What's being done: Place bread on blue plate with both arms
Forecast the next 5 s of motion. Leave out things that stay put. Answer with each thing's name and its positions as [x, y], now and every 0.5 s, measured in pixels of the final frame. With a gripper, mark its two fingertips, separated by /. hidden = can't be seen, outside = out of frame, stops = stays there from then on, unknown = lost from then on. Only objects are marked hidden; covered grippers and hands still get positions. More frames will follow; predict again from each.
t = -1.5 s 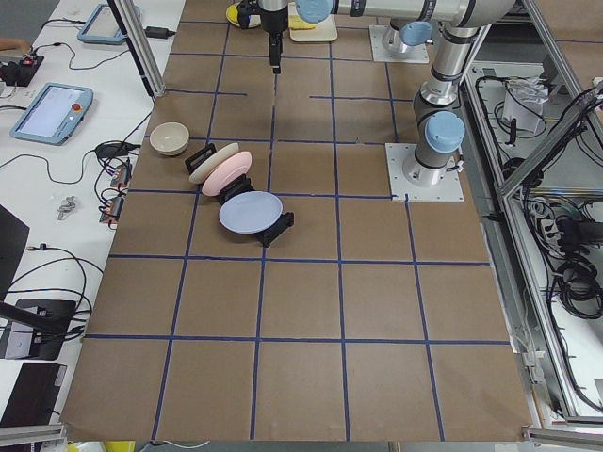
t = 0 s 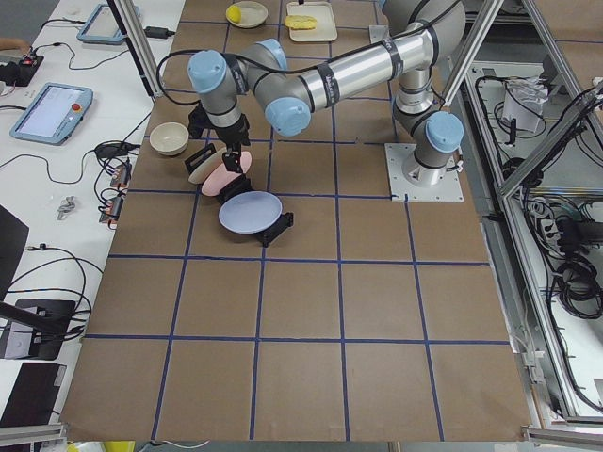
blue plate: [251, 212] [251, 212] [251, 212] hidden hidden hidden hidden [277, 172] [280, 145] [284, 108] [287, 77]
yellow bread: [301, 22] [301, 22] [301, 22] [301, 22] [301, 22] [299, 18] [298, 10] [297, 2] [299, 1] [303, 2] [306, 3]
left gripper: [234, 172]/[239, 169] [222, 218]/[229, 213] [214, 251]/[222, 245] [221, 248]/[226, 240] [227, 245]/[229, 235] [226, 239]/[227, 233] [236, 218]/[236, 212] [245, 197]/[246, 191] [253, 160]/[254, 155] [261, 119]/[261, 115] [267, 83]/[267, 80]

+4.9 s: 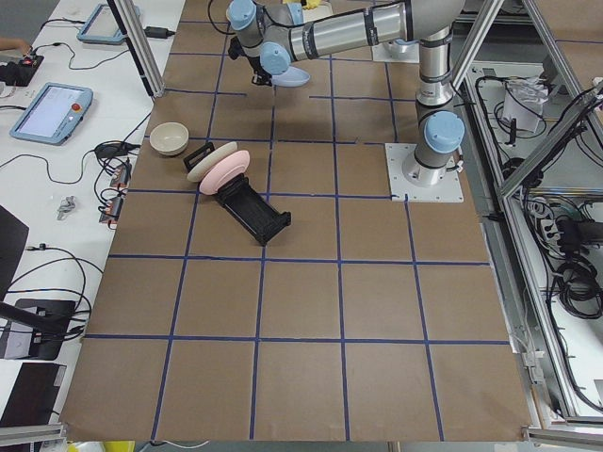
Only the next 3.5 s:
yellow bread: [306, 3] hidden hidden hidden hidden hidden [286, 84] [286, 84]
left gripper: [268, 83]/[268, 79] [266, 87]/[266, 83] [262, 91]/[262, 85] [258, 94]/[258, 85] [266, 88]/[266, 80] [273, 81]/[273, 74] [277, 76]/[277, 71] [278, 75]/[277, 71]
right gripper: outside [298, 33]/[297, 27] [291, 55]/[291, 49] [285, 78]/[285, 72] outside outside outside outside

